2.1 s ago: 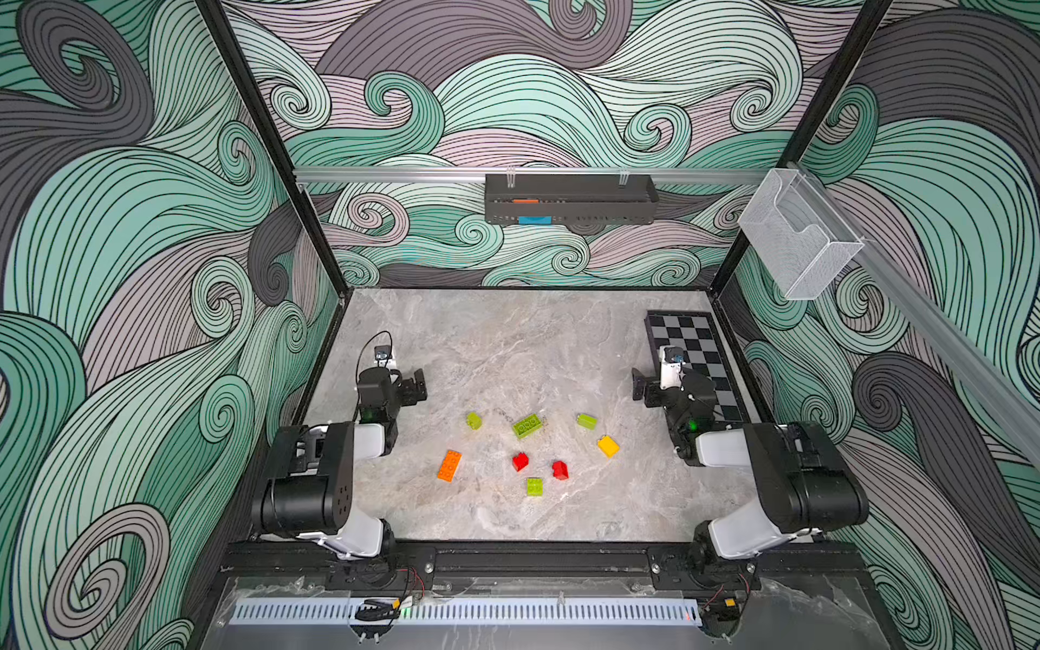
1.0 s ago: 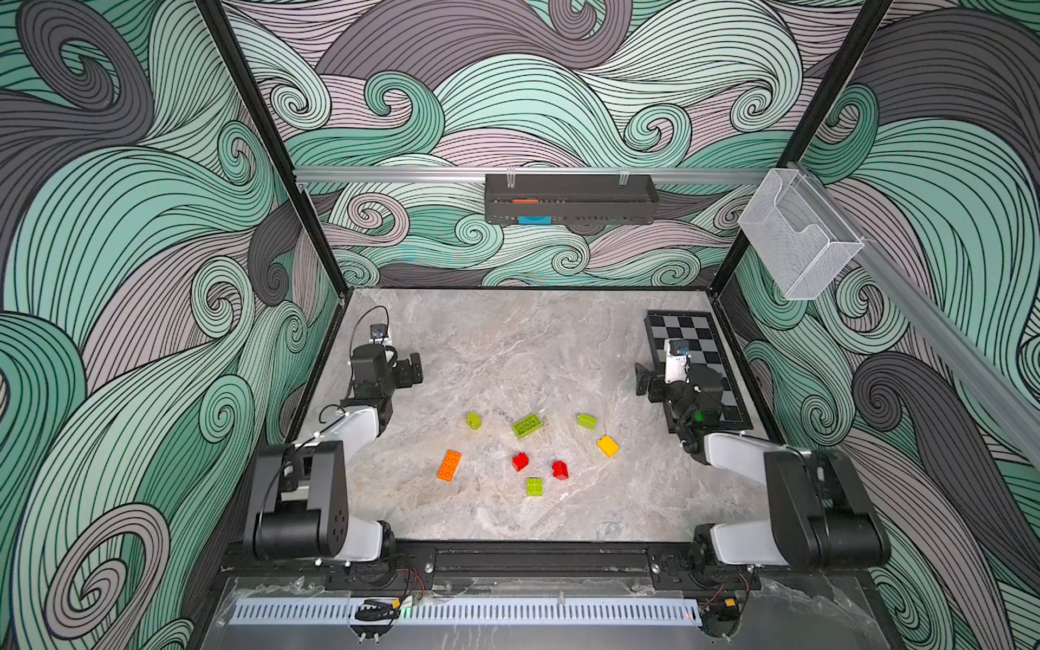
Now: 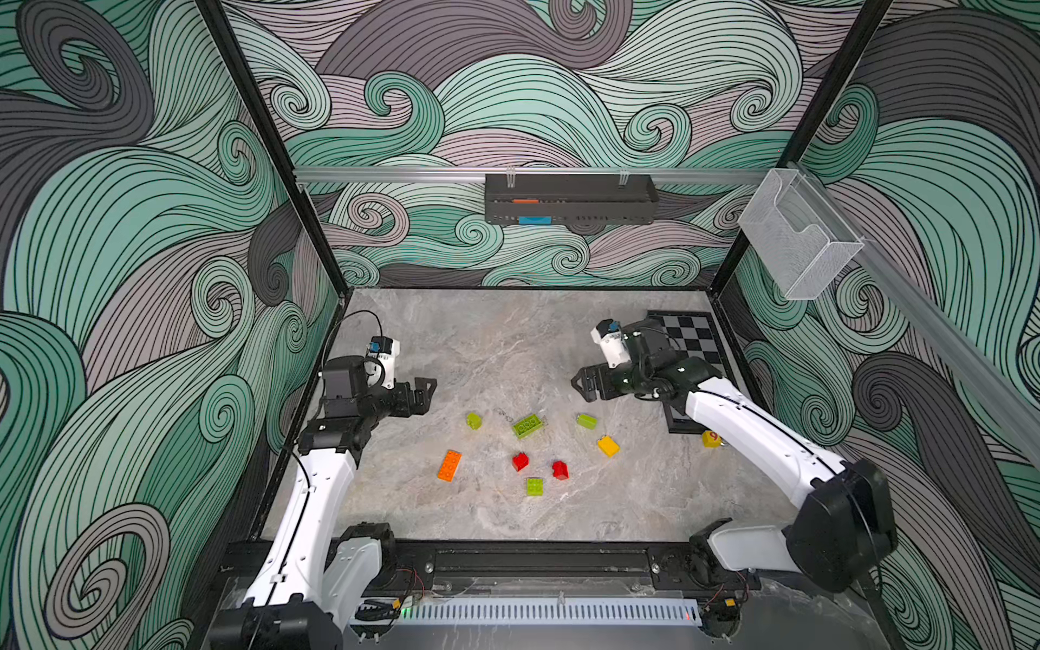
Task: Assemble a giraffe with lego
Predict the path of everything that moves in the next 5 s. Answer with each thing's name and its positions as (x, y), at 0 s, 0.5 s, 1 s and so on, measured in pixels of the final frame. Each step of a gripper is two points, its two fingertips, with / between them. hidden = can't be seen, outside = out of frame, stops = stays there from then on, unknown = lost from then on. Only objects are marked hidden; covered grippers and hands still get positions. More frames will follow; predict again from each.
small lime green sloped lego brick: (587, 419) (587, 419) (587, 419) (587, 419) (587, 419) (587, 419) (587, 419) (587, 419) (584, 418) (582, 416) (576, 370)
robot's left gripper: (396, 381)/(434, 382) (397, 376)/(435, 379) (397, 376)/(435, 379) (398, 376)/(436, 379) (398, 376)/(436, 379) (398, 376)/(436, 379) (398, 376)/(436, 379) (399, 376)/(436, 379) (399, 376)/(437, 379) (399, 376)/(437, 379) (441, 323)/(475, 341)
robot's right gripper: (575, 379)/(607, 372) (563, 409)/(588, 396) (502, 406)/(525, 390) (498, 411)/(520, 397) (514, 430)/(534, 417) (521, 432)/(542, 420) (552, 389)/(575, 375) (575, 410)/(593, 398) (577, 422)/(589, 413) (580, 417)/(584, 414) (573, 345)/(577, 345)

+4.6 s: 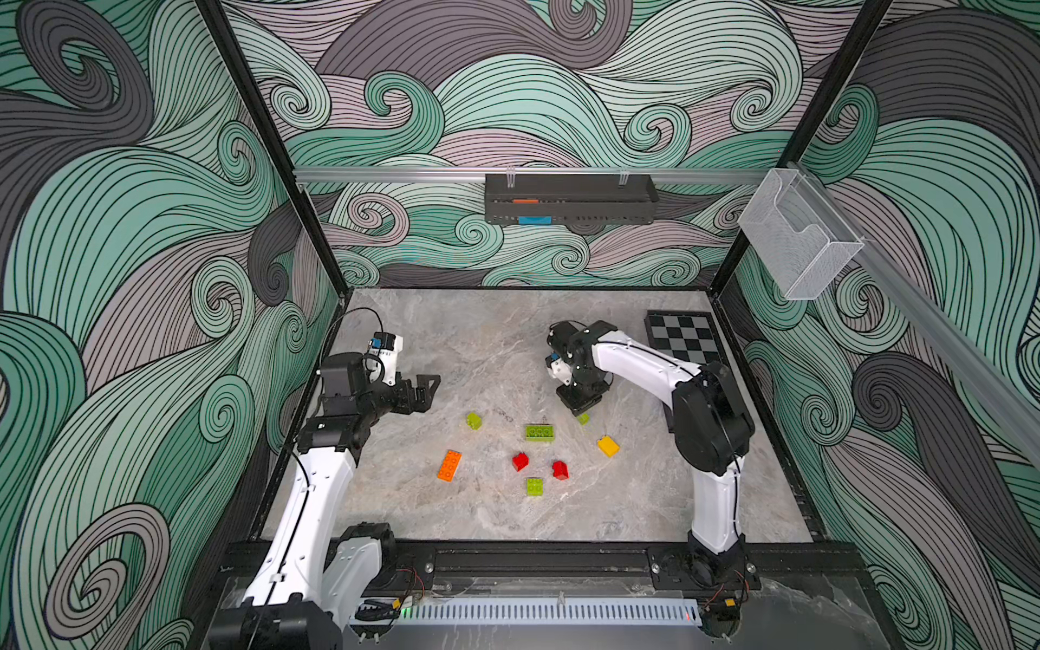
small lime green sloped lego brick: (582, 416) (574, 359) (567, 325) (560, 320) (557, 323) (547, 336) (538, 349) (534, 351) (528, 353) (516, 355) (509, 353)
robot's left gripper: (401, 375)/(439, 379) (459, 319)/(491, 337) (513, 308)/(528, 308) (547, 324)/(556, 323) (551, 319)/(557, 318) (541, 320)/(550, 322) (540, 332)/(545, 332) (540, 334)/(544, 334) (526, 339)/(530, 337) (507, 351)/(511, 347) (504, 346)/(508, 341)
robot's right gripper: (577, 411)/(581, 408) (576, 342)/(579, 343) (581, 319)/(580, 322) (566, 319)/(565, 321) (565, 319)/(563, 321) (561, 332)/(559, 333) (545, 344)/(544, 345) (543, 345)/(541, 345) (555, 348)/(557, 351) (520, 389)/(544, 357) (498, 384)/(507, 360)

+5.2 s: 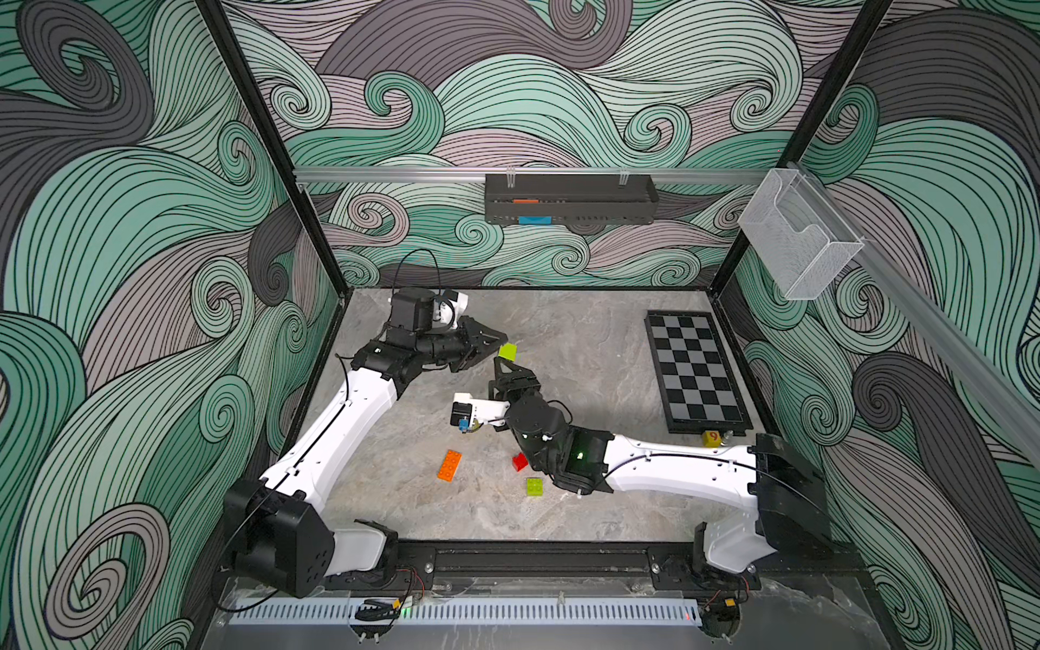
robot's left gripper: (503, 344)/(507, 340) (505, 348)/(509, 343) (505, 352)/(509, 348) (492, 359)/(512, 337) (447, 358)/(475, 351) (439, 398)/(470, 403) (444, 390)/(474, 400) stops
robot's right gripper: (495, 377)/(502, 357) (504, 364)/(514, 347) (509, 355)/(515, 344) (519, 353)/(522, 348) (573, 371)/(578, 368) (564, 411)/(570, 411) (555, 425)/(561, 425) (547, 422)/(553, 421) stops

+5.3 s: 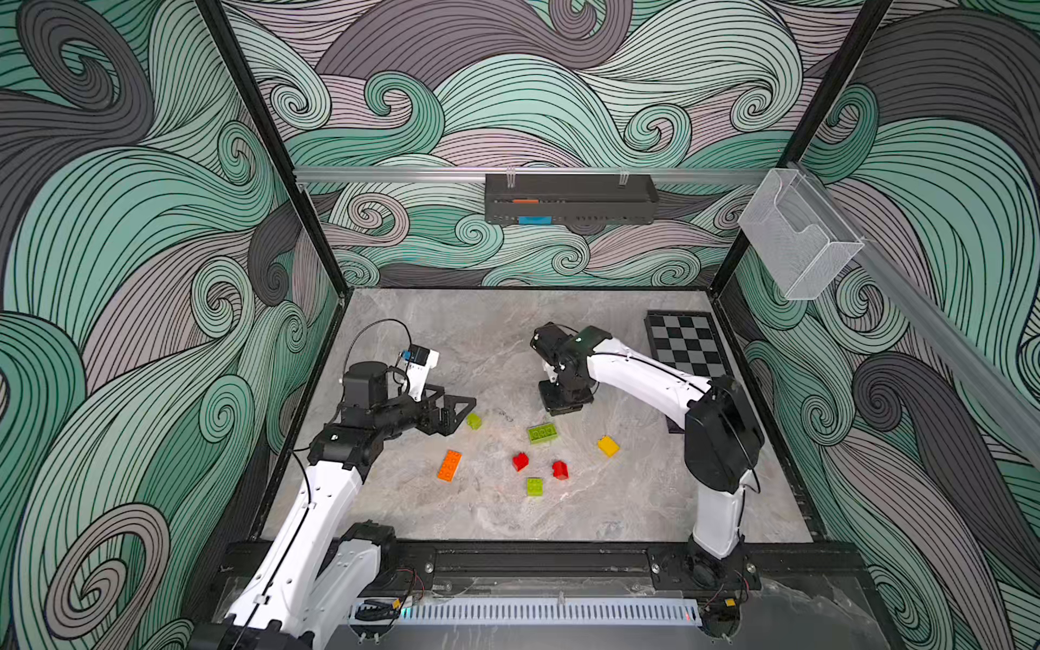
robot's right gripper: (554, 411)/(559, 410) (556, 422)/(561, 421) (555, 432)/(560, 430) (554, 430)/(559, 429) (552, 429)/(558, 427) (557, 428)/(562, 426) (558, 429)/(564, 427) (559, 431)/(564, 429) (546, 418)/(568, 409) (595, 436)/(623, 426) (601, 453)/(627, 444)

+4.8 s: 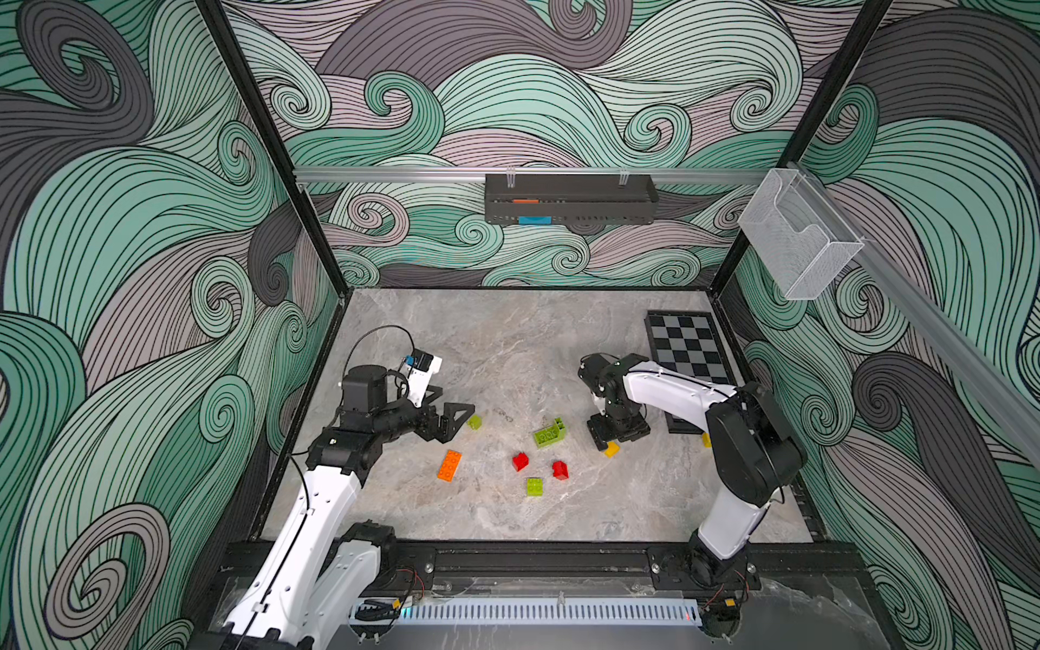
yellow lego brick: (608, 445) (607, 445) (593, 421) (560, 400) (523, 412) (520, 408) (518, 401) (506, 377) (506, 364) stops
robot's left gripper: (443, 391)/(473, 408) (443, 391)/(473, 408) (445, 387)/(474, 403) (487, 385)/(509, 384) (510, 393)/(526, 391) (518, 400)/(526, 400) (520, 406)/(522, 406) (498, 374)/(500, 373) (499, 362)/(500, 361) stops
robot's right gripper: (602, 446)/(630, 437) (599, 450)/(616, 443) (592, 435)/(603, 429) (550, 403)/(558, 390) (521, 418)/(527, 404) (519, 414)/(524, 399) (519, 416)/(527, 397) (530, 415)/(550, 392) (517, 382)/(520, 381) (510, 361)/(507, 363) (511, 362)/(509, 363)

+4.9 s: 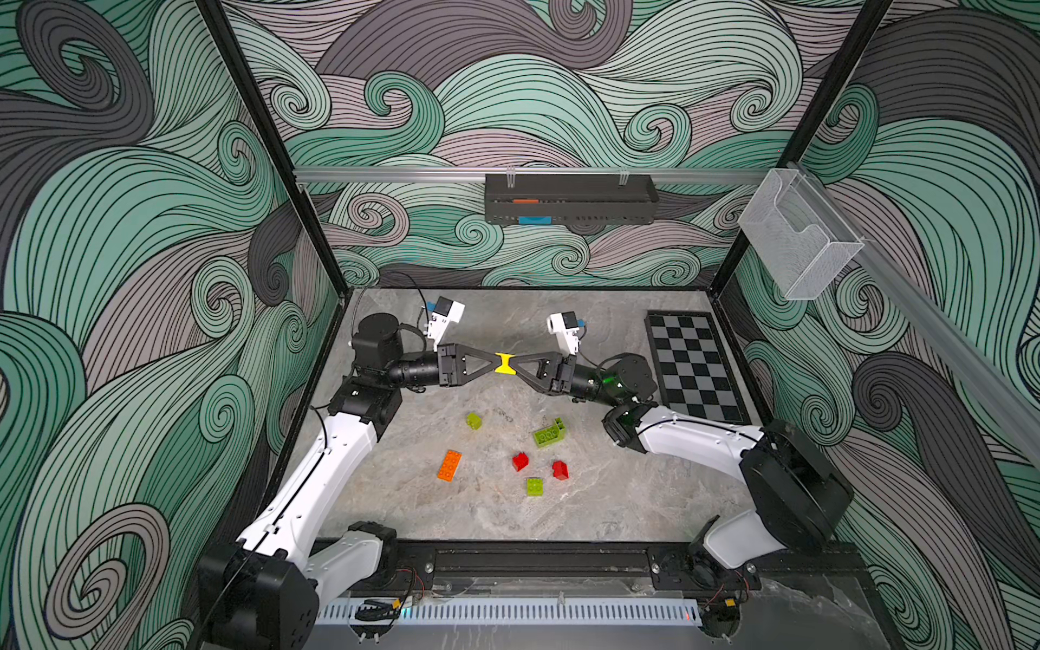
yellow lego brick: (505, 362) (505, 364) (520, 382) (540, 401) (542, 428) (542, 435) stops
robot's left gripper: (499, 362)/(500, 362) (499, 364)/(500, 363) (473, 374)/(490, 377) (444, 391)/(473, 410) (445, 418)/(471, 447) stops
robot's right gripper: (511, 362)/(509, 362) (509, 364)/(507, 365) (525, 377)/(526, 377) (544, 399)/(548, 398) (540, 422)/(545, 420) (539, 434)/(545, 432) stops

